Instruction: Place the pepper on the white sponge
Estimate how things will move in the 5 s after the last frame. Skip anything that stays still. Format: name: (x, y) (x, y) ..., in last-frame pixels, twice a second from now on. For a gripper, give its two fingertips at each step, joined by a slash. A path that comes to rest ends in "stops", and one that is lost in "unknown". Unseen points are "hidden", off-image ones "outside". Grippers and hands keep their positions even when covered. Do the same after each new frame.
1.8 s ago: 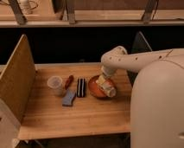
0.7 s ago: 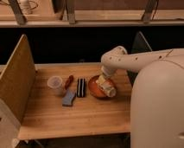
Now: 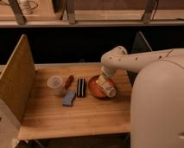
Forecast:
robot's right gripper: (97, 84)/(107, 72) (98, 83)/(108, 71) (101, 73)/(116, 68) (101, 72)/(116, 67) (87, 69)/(102, 64) (84, 70)/(98, 65) (83, 70)/(97, 64) (70, 76)/(83, 69) (64, 80)/(76, 73) (68, 75)/(81, 70) (72, 69)/(86, 67)

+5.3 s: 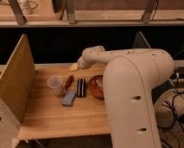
robot's right gripper: (69, 71)/(83, 68) (66, 74)/(80, 68) (68, 74)/(81, 66) (61, 78)/(74, 70) (61, 81)/(74, 75) (59, 82)/(71, 76) (59, 84)/(71, 77) (59, 83)/(72, 77) (62, 84)/(74, 78) (60, 87)/(72, 81) (64, 85)/(68, 83)

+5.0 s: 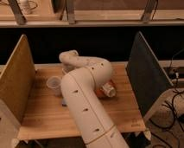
red pepper: hidden hidden hidden (70, 79) (73, 84) (75, 87) (74, 87) (72, 91) (70, 95) (69, 95) (69, 94)
robot's right gripper: (64, 85)/(68, 83) (64, 83)/(65, 83) (64, 78)/(65, 78) (65, 79)/(66, 79) (69, 84)/(70, 83) (72, 87)/(72, 86) (70, 88)/(71, 87) (68, 92)/(68, 92) (65, 97)/(67, 96) (60, 100)/(69, 93) (59, 100)/(71, 92)

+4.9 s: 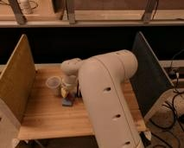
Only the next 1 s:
robot's right gripper: (59, 100)/(71, 92) (60, 99)/(72, 91) (65, 90)/(78, 82)

